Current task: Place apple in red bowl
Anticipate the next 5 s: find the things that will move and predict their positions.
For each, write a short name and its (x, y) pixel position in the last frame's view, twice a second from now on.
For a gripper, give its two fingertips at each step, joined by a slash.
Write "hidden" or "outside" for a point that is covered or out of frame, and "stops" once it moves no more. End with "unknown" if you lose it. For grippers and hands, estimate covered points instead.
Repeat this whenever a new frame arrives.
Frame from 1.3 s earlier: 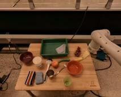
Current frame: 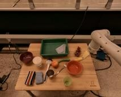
robot's right gripper: (93, 55)/(84, 61) (93, 55)/(84, 61) (93, 55)/(84, 61) (90, 55)/(81, 61) (77, 55)/(69, 62) (67, 56)/(60, 63) (64, 59)/(57, 65) (63, 60)/(55, 66) (61, 60)/(54, 66) (61, 60)/(54, 67) (60, 62)/(54, 68)

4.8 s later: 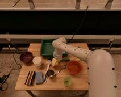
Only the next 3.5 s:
red-orange apple: (55, 64) (55, 64) (56, 62) (59, 59) (66, 58) (72, 60) (74, 62) (75, 63)
green cucumber: (64, 60) (61, 62) stops
robot's right gripper: (60, 61)/(54, 68) (57, 63)/(54, 67) (56, 63)/(55, 64) (59, 61)/(59, 61) (67, 60)/(66, 60) (74, 60)/(71, 62) (77, 62)/(71, 67) (78, 63)/(72, 68)

